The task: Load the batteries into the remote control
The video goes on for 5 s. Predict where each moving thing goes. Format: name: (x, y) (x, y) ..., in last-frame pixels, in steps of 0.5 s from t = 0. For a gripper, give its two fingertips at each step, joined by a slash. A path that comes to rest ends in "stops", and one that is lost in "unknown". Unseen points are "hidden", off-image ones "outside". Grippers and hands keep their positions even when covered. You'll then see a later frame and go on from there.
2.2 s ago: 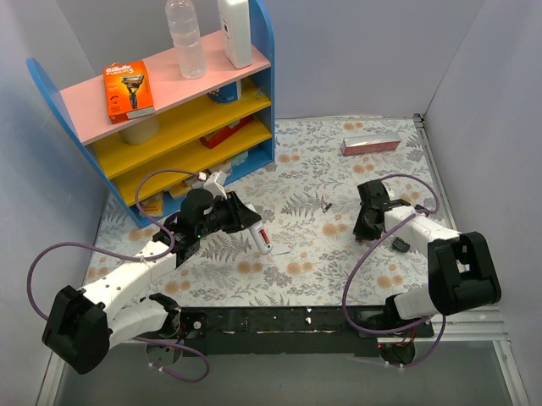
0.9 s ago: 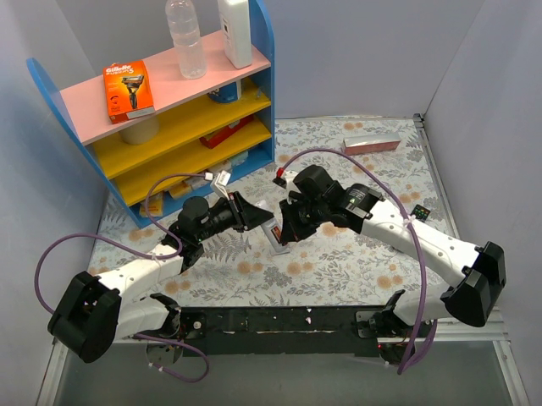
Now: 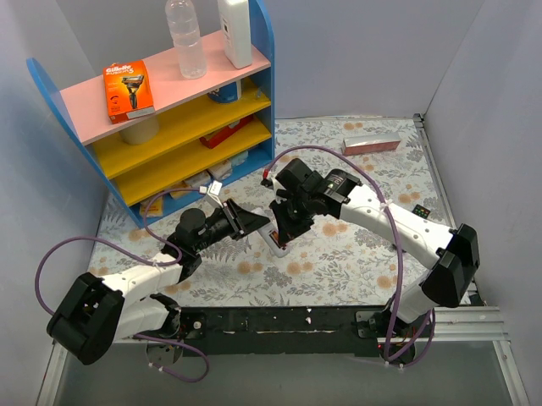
robot's right gripper: (281, 242)/(281, 242) (280, 243)/(280, 243) (279, 241)/(279, 241) (277, 241)/(279, 240) (274, 234)/(280, 230) (293, 243)/(294, 236) (283, 241)/(282, 235) (285, 246)/(284, 241) (285, 246)/(284, 241) (282, 244)/(282, 243) (279, 243)/(279, 242)

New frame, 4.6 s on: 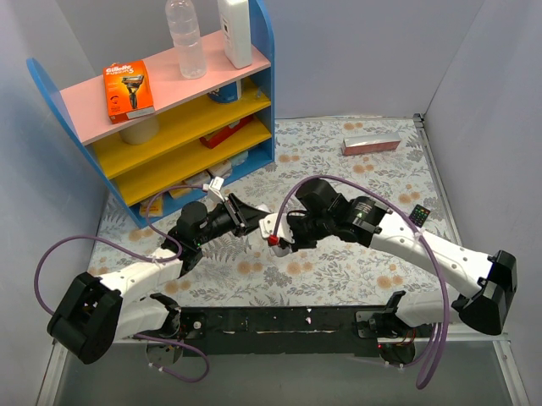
white remote control: (274, 230) (268, 229) (263, 228) (258, 228) stops
robot's left gripper: (271, 218)/(272, 215) (265, 218)/(267, 215) (261, 213)/(263, 211) (254, 214)/(257, 211) stops
robot's right gripper: (281, 244)/(281, 243) (279, 242)/(279, 242) (275, 240)/(275, 238) (270, 243)/(270, 241) (270, 241)/(271, 236) (270, 235)/(272, 229) (269, 229)/(270, 228) (268, 234)/(268, 234) (265, 236)/(265, 236) (256, 228)/(256, 228) (261, 228)/(262, 223)

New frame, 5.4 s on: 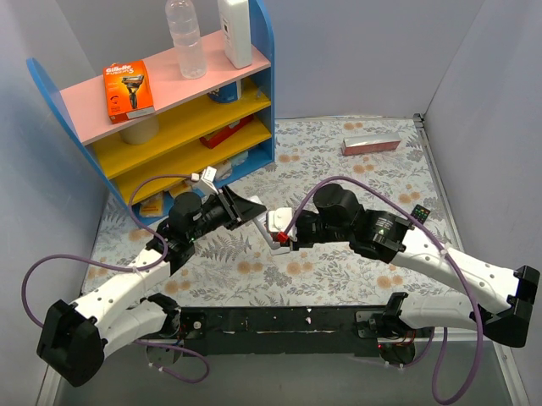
white remote control: (264, 222) (267, 224) (268, 224) (266, 221) (264, 225) (256, 230) (247, 232) (238, 239) (232, 242) (230, 243) (227, 242)
red and orange battery: hidden hidden hidden hidden hidden (263, 238) (255, 239) (246, 246) (241, 248) (238, 249) (236, 248)
robot's left gripper: (262, 209)/(265, 207) (265, 212)/(268, 210) (266, 212)/(269, 210) (264, 210)/(267, 207) (262, 213)/(265, 210) (253, 217)/(256, 216) (244, 218)/(248, 216) (233, 228)/(237, 226) (225, 230)/(229, 228) stops
robot's right gripper: (273, 237)/(273, 229) (275, 242)/(274, 237) (275, 243)/(274, 239) (272, 238)/(272, 238) (263, 232)/(263, 232) (269, 237)/(272, 226) (278, 239)/(289, 227) (283, 252)/(290, 238) (287, 261)/(288, 246) (281, 255)/(282, 242) (277, 245)/(285, 231)

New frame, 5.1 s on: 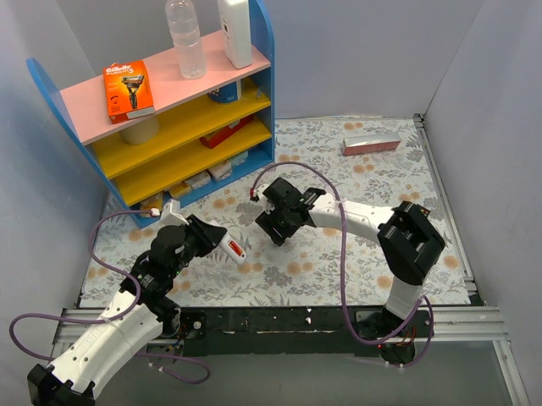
white remote control: (227, 242) (225, 241) (225, 240) (227, 240) (229, 239) (238, 237) (253, 234) (258, 229) stops
red and orange battery: (235, 248) (234, 246) (234, 246) (235, 245) (238, 244) (246, 243) (260, 242) (266, 237) stops
robot's left gripper: (220, 231)/(224, 228) (217, 229)/(221, 227) (218, 229)/(222, 227) (219, 228)/(223, 226) (222, 226)/(226, 224) (233, 225)/(236, 223) (250, 222)/(253, 221) (255, 215)/(258, 214) stops
robot's right gripper: (274, 242)/(287, 228) (271, 239)/(289, 234) (270, 240)/(285, 238) (274, 242)/(286, 240) (278, 242)/(286, 241) (288, 246)/(295, 245) (278, 227)/(284, 223) (271, 241)/(277, 235) stops

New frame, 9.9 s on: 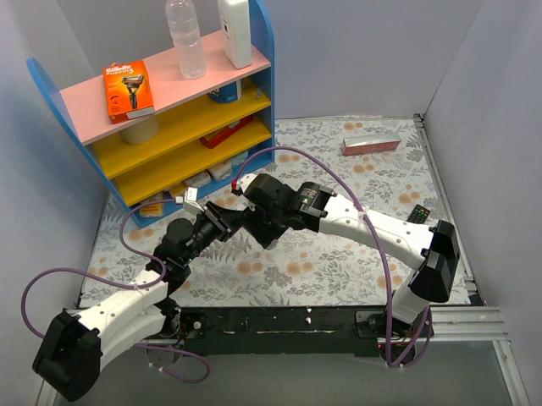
white remote control: (256, 225) (256, 223) (258, 218) (259, 215) (260, 213) (259, 210) (262, 202) (262, 212) (244, 212) (250, 218) (253, 220)
white battery cover: hidden (264, 228) (265, 226) (265, 223) (266, 220) (265, 217) (267, 211) (266, 218) hidden (253, 224) (255, 226)
robot's left gripper: (249, 214)/(251, 212) (249, 211)/(250, 209) (253, 206)/(254, 204) (255, 203)/(255, 202) (259, 201)/(259, 200) (257, 199)/(258, 199) (233, 202)/(248, 196) (192, 209)/(214, 202) (183, 216)/(209, 210) stops
robot's right gripper: (258, 240)/(273, 225) (270, 222)/(288, 210) (266, 230)/(275, 223) (268, 234)/(271, 231) (268, 234)/(270, 232) (267, 232)/(268, 230) (267, 222)/(270, 220) (257, 226)/(262, 228) (240, 221)/(245, 223) (239, 222)/(254, 228) (267, 237)/(291, 242)

